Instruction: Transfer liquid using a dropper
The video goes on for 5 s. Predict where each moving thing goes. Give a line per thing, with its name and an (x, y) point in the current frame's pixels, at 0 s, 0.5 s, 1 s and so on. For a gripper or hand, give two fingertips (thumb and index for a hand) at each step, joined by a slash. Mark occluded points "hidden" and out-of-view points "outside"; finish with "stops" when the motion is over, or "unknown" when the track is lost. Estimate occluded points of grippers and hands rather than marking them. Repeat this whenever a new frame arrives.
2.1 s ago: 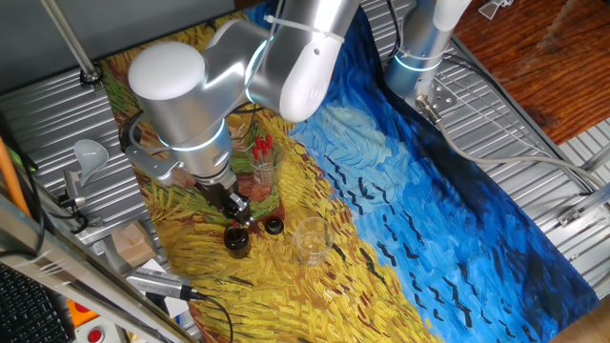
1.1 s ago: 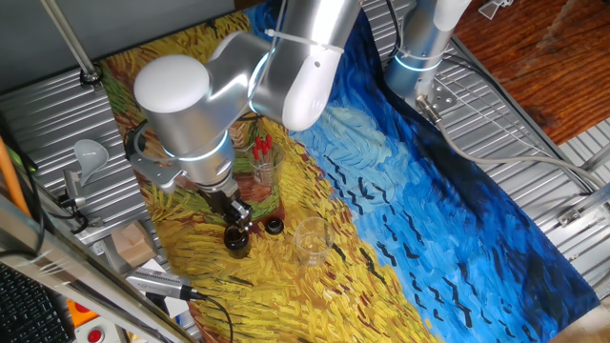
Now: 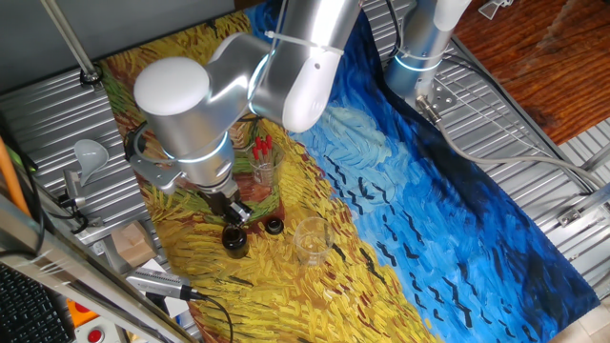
glass dropper with red bulb: (236, 233) (236, 227) (236, 221) (237, 215) (238, 210) (238, 210) (239, 210) (239, 209) (242, 203) (244, 199) (247, 196)
gripper: (235, 224)/(233, 222) (235, 218)/(233, 217) (237, 209)/(234, 207) (239, 201)/(237, 199) (239, 195)/(237, 193) (239, 195)/(236, 193) (239, 194)/(237, 193) (239, 195)/(236, 193) (241, 191)/(239, 189) (247, 183)/(245, 182) (247, 184)/(244, 182)

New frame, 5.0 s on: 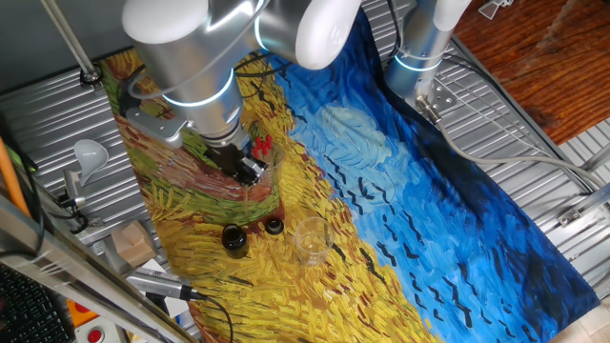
glass dropper with red bulb: (247, 196) (248, 196) (247, 196) (247, 196) (247, 196) (247, 196) (247, 196) (247, 196) (249, 197) (255, 200) (270, 202)
small cardboard box: (133, 244) (133, 244) (133, 244) (132, 244) (130, 245) (125, 248) (116, 252) (91, 270) hidden hidden hidden
hand on the left: outside (75, 291)/(70, 265) (126, 266)/(112, 229) (126, 266)/(115, 226) (122, 267)/(115, 226) (112, 265)/(108, 225) (98, 261)/(96, 225) (71, 283)/(67, 253) outside outside outside
hand on the right: outside outside outside outside (99, 250)/(125, 222) (97, 256)/(121, 233) (93, 268)/(114, 252) outside outside outside outside
gripper: (247, 184)/(244, 182) (248, 183)/(245, 182) (248, 183)/(245, 182) (248, 183)/(245, 182) (248, 183)/(245, 182) (248, 183)/(245, 182) (248, 183)/(245, 182) (248, 183)/(245, 182) (248, 183)/(245, 182) (258, 186)/(255, 185) (275, 188)/(272, 186)

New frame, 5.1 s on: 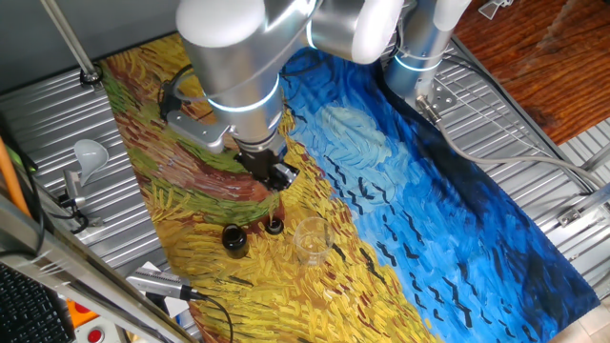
glass dropper with red bulb: (273, 203) (288, 202) (303, 202) (315, 202) (315, 206) (315, 211) (315, 222) (316, 226) (316, 230) (313, 236) (313, 235)
gripper: (275, 188)/(272, 187) (275, 188)/(272, 186) (303, 187)/(300, 186) (319, 186)/(316, 184) (319, 187)/(316, 185) (320, 197)/(317, 196) (321, 209)/(318, 207) (321, 211)/(318, 210) (321, 213)/(318, 211) (317, 223)/(315, 221) (316, 222)/(314, 221)

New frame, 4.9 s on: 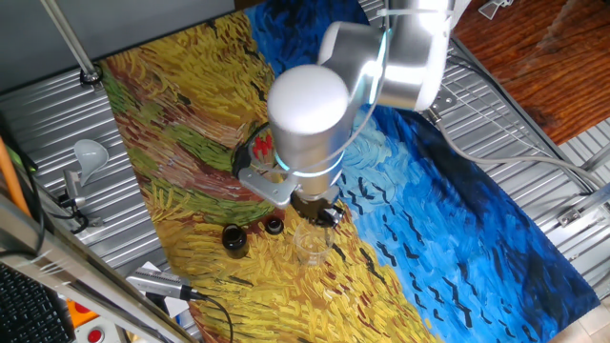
gripper: (317, 221)/(314, 220) (316, 223)/(314, 221) (316, 229)/(314, 228) (314, 235)/(312, 233) (314, 237)/(311, 235) (315, 238)/(309, 235) (316, 237)/(308, 233) (323, 229)/(315, 225) (329, 222)/(321, 219) stops

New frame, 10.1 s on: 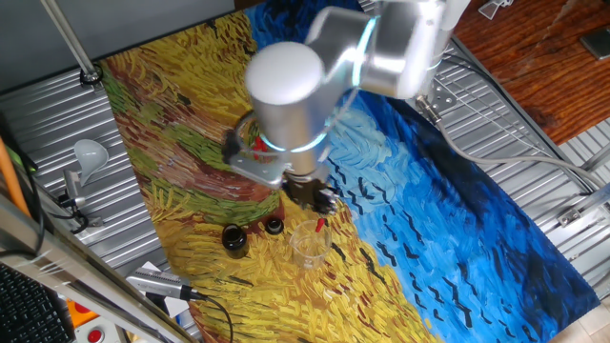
gripper: (325, 214)/(308, 207) (309, 209)/(301, 206) (305, 207)/(305, 207) (276, 194)/(276, 194) (269, 192)/(269, 192) (256, 185)/(256, 185) (230, 172)/(230, 172) (231, 171)/(231, 171) (222, 162)/(222, 162) (205, 149)/(205, 149) (200, 143)/(200, 143)

